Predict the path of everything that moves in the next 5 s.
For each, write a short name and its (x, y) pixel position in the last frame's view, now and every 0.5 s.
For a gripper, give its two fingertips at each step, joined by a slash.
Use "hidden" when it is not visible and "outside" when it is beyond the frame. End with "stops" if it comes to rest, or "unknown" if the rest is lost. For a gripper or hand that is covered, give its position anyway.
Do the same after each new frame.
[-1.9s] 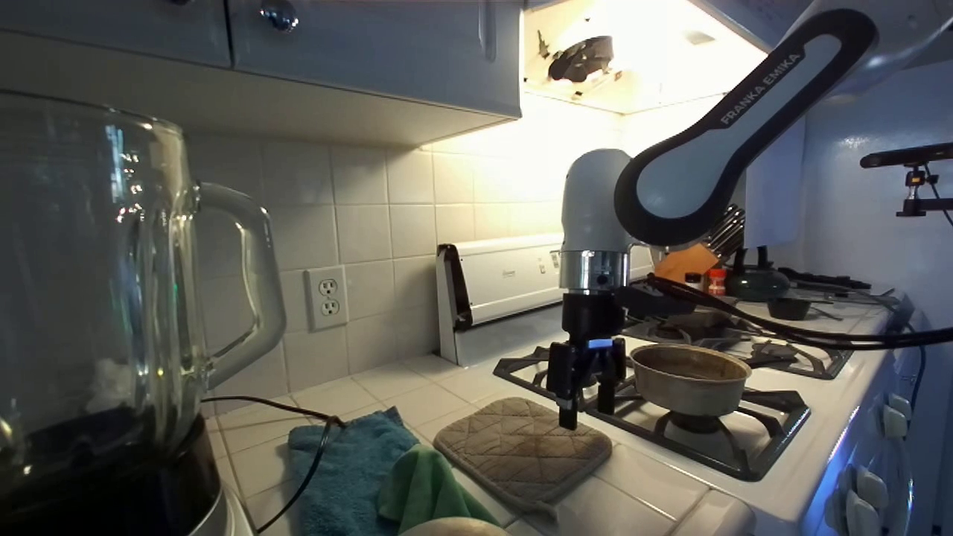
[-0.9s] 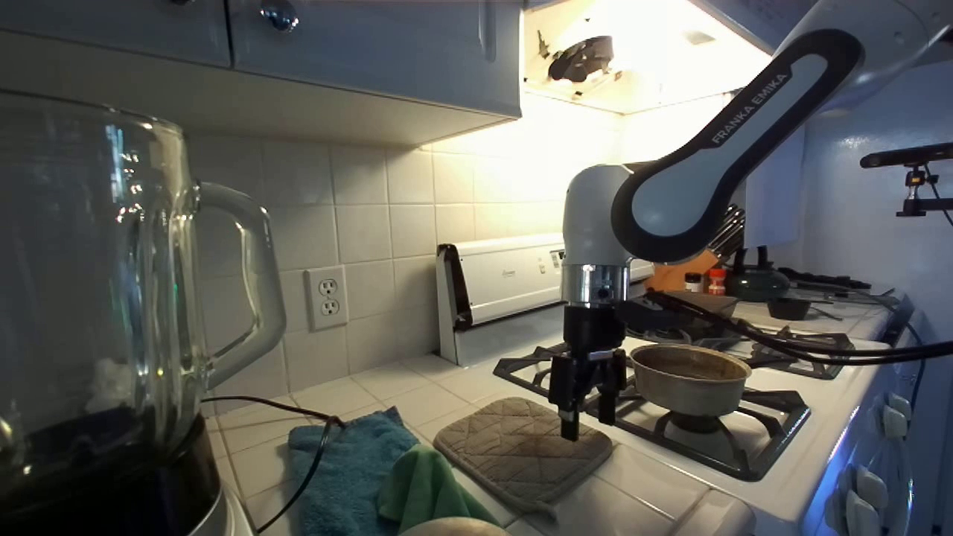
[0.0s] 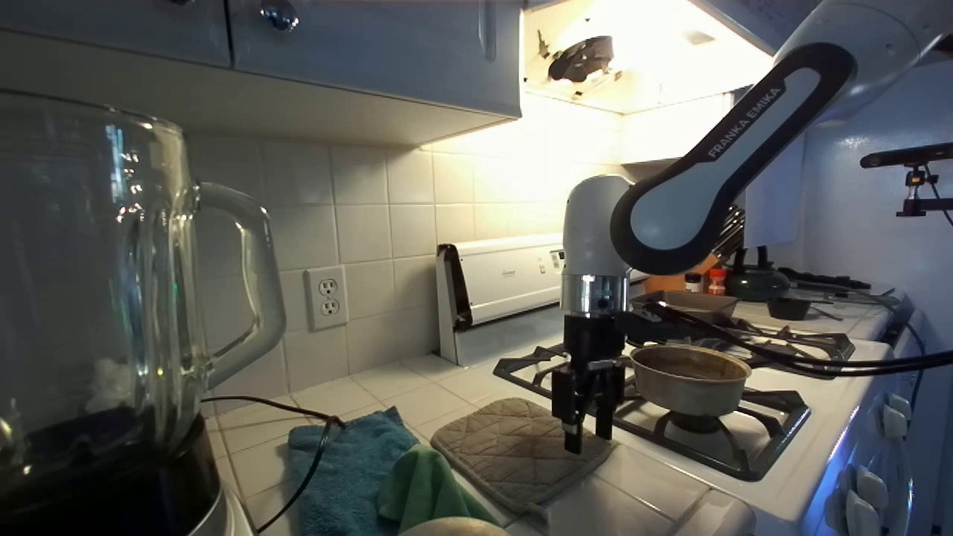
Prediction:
beige quilted pot holder: (520, 451) (515, 452) (514, 453) (514, 453) (511, 454) (509, 453) (505, 432) (531, 389) (584, 368) (606, 356) (625, 344)
gripper: (603, 439)/(574, 452) (598, 444)/(578, 453) (604, 437)/(569, 452) (601, 439)/(567, 453) (594, 445)/(577, 452) (585, 448)/(581, 450) (574, 413)/(570, 414) (586, 362)/(581, 362) (633, 339)/(628, 340) (658, 324)/(653, 324) (665, 316)/(660, 315)

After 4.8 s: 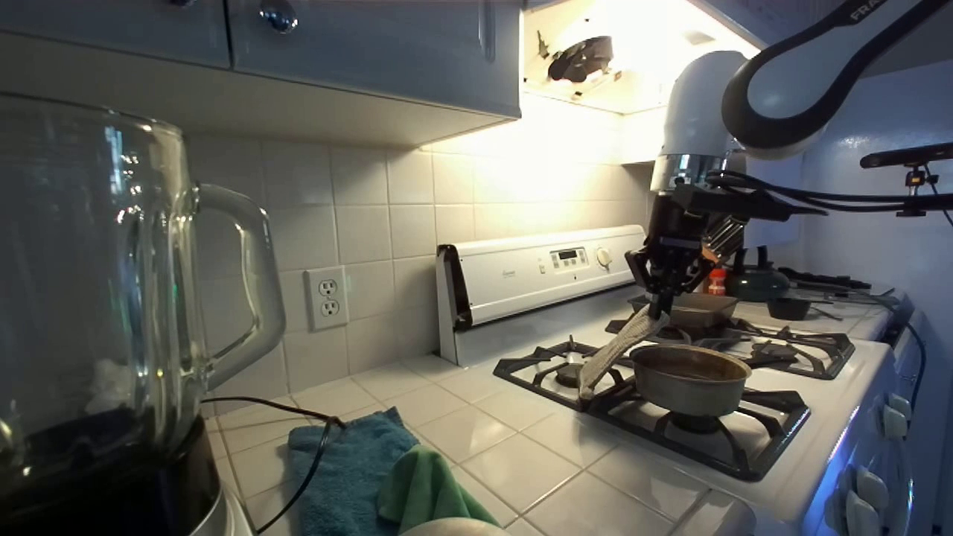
beige quilted pot holder: (619, 348) (633, 338) (645, 329) (653, 323) (662, 317) (671, 320) (676, 323) (683, 330) (689, 336) (695, 342) (701, 346)
gripper: (661, 319)/(655, 318) (675, 311)/(669, 310) (685, 301)/(679, 299) (694, 292)/(688, 290) (706, 290)/(700, 289) (717, 298)/(710, 296) (722, 303)/(716, 302) (734, 312)/(727, 311) (745, 320)/(738, 318) (754, 326)/(746, 325) (764, 333)/(756, 332)

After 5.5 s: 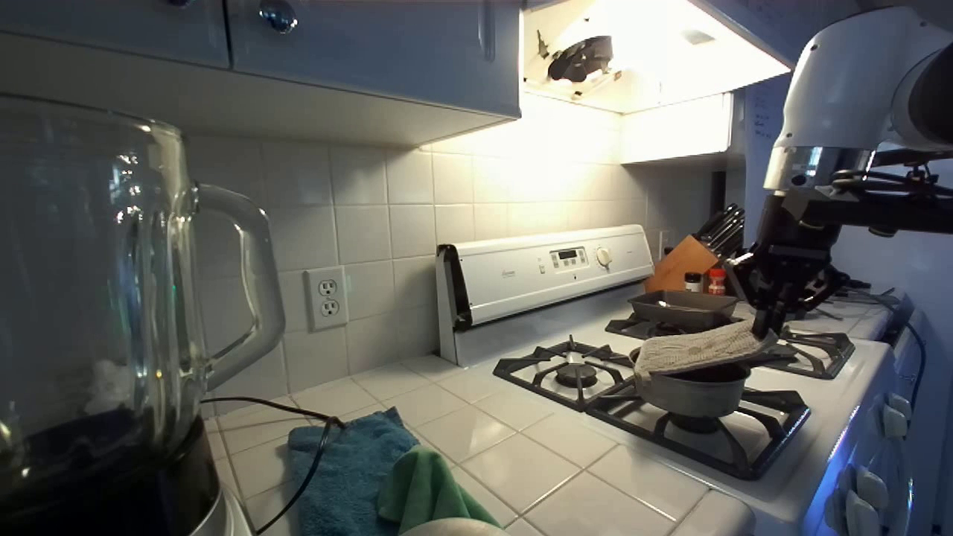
gripper: (767, 337)/(759, 336) (768, 340)/(760, 339) (770, 346)/(762, 345) (772, 352)/(765, 351) (772, 355)/(764, 354) (766, 357)/(758, 356) (759, 356)/(751, 356) (758, 357)/(750, 357) (765, 358)/(742, 356) (786, 353)/(725, 348) (787, 343)/(716, 336)

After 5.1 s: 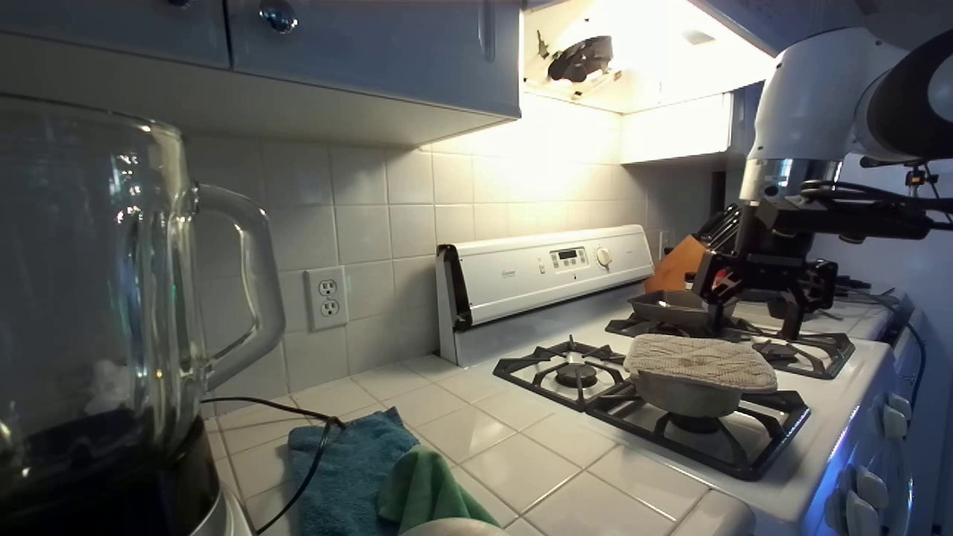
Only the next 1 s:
gripper: (785, 338)/(714, 331) (777, 311)/(710, 310) (758, 280)/(696, 285)

